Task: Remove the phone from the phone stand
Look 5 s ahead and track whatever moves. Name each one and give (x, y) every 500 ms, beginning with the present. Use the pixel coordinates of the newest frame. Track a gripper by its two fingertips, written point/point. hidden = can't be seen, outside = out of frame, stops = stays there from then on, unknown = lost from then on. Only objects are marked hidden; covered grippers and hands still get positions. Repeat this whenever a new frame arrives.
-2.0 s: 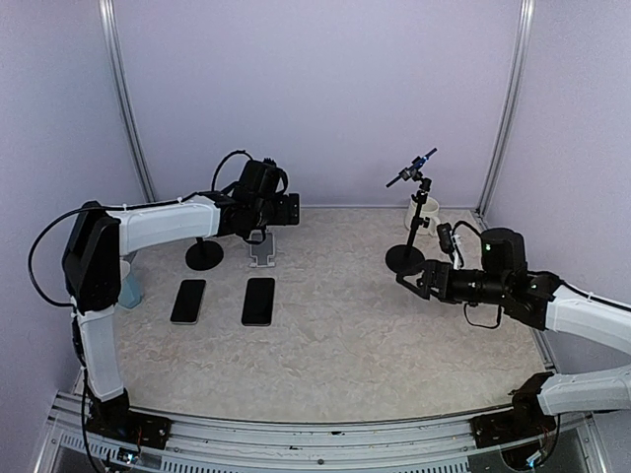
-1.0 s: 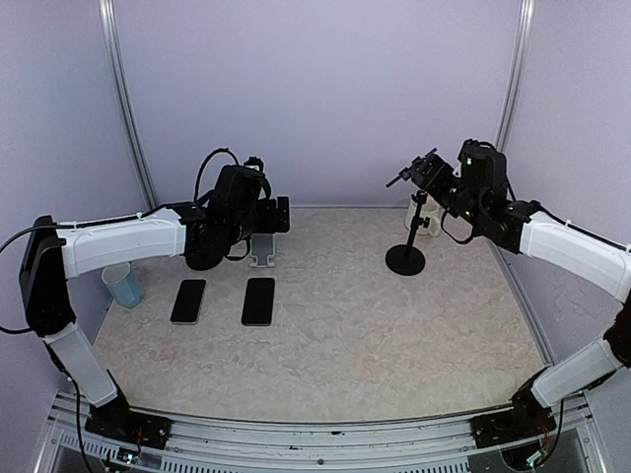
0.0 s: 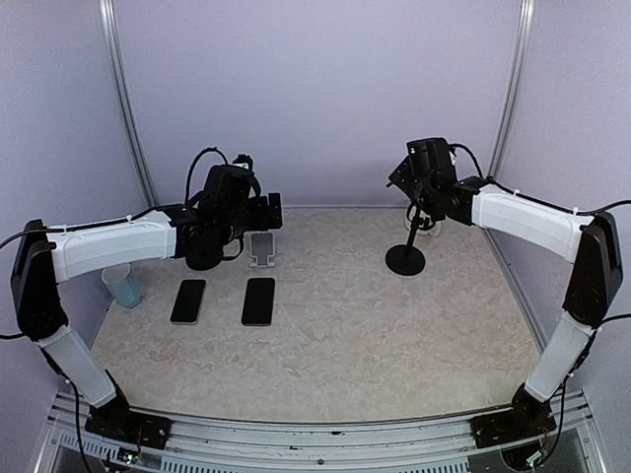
blue-edged smartphone: (411, 168) (411, 168) (411, 168) (408, 170) (400, 171) (385, 177) (374, 189) (368, 209) (365, 220) stops
tall black phone stand with round base: (411, 227) (411, 227) (411, 227) (411, 227) (407, 229) (392, 234) (379, 249) (367, 268) (358, 282) stops
robot's left gripper: (238, 206)/(278, 204) (231, 204)/(271, 200) (230, 204)/(270, 200) (230, 203)/(270, 199) (232, 201)/(272, 198) (240, 196)/(280, 195) (242, 189)/(281, 189) (299, 213)/(336, 228) (331, 224)/(366, 242) (342, 237)/(377, 259) (340, 237)/(368, 253)
robot's right gripper: (400, 170)/(422, 191) (403, 170)/(417, 184) (406, 172)/(413, 179) (401, 173)/(408, 179) (396, 176)/(404, 181) (386, 181)/(393, 186) (379, 198)/(385, 202) (375, 218)/(379, 221) (375, 227)/(378, 230) (374, 231)/(377, 233) (374, 233)/(377, 234)

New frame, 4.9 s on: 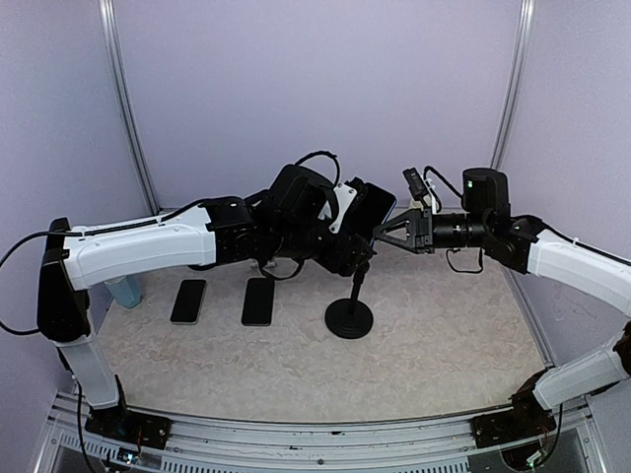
blue-edged smartphone: (363, 223) (357, 223) (355, 223) (365, 223) (352, 214) (286, 199) (268, 210) (270, 228) (307, 258) (329, 284) (337, 298)
tall black phone stand with round base: (356, 284) (355, 284) (356, 283) (358, 279) (358, 273) (348, 238) (340, 223) stops
robot's left gripper: (341, 236)/(368, 253) (334, 240)/(361, 255) (337, 240)/(361, 253) (358, 247)/(377, 263) (350, 241)/(365, 260) (276, 220)/(297, 227) (257, 230)/(281, 231) (261, 250)/(286, 250) (295, 279)/(323, 279) (318, 306)/(347, 304) (321, 309)/(350, 308)
robot's right gripper: (374, 232)/(377, 234) (373, 234)/(375, 236) (373, 234)/(376, 235) (374, 234)/(376, 235) (372, 228)/(375, 229) (354, 194)/(359, 196) (340, 176)/(345, 178) (334, 165)/(346, 171) (361, 162)/(381, 171) (399, 192)/(420, 199) (403, 204)/(423, 210)

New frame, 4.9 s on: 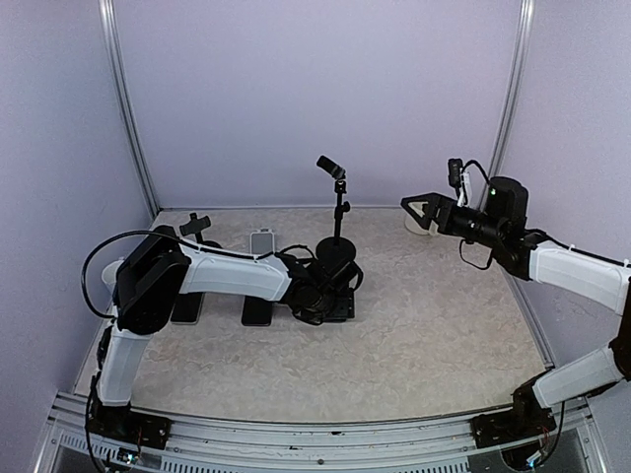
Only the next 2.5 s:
robot's left gripper: (320, 310)/(349, 309) (321, 311)/(350, 309) (323, 310)/(352, 308) (320, 306)/(359, 303) (287, 248)/(326, 241) (203, 227)/(236, 213)
robot's right gripper: (404, 202)/(423, 207) (406, 202)/(425, 208) (409, 203)/(428, 209) (409, 205)/(428, 210) (415, 213)/(435, 217) (417, 236)/(439, 239)

